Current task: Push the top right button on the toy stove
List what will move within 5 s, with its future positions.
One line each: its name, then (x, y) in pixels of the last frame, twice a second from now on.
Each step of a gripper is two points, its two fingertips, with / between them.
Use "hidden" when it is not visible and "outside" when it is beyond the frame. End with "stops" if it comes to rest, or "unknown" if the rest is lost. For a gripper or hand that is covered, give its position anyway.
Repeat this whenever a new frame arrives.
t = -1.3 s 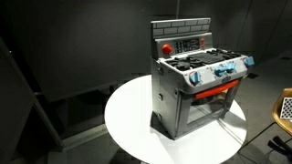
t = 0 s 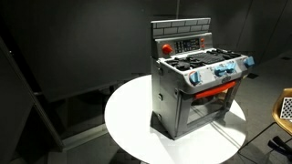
black robot gripper: outside outside (261, 41)/(270, 37) (243, 39)/(253, 36) (225, 38)/(237, 36) (214, 40)/(228, 37) (208, 40)/(222, 37) (205, 41)/(218, 38) (204, 41)/(217, 38) (204, 41)/(217, 38) (212, 43)/(225, 41)

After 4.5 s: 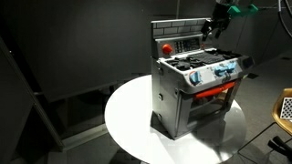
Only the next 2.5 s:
black robot gripper: (203, 41)/(216, 38) (211, 43)/(225, 40) (226, 42)/(240, 39) (244, 38)/(258, 36) (260, 38)/(274, 35) (269, 41)/(282, 38)

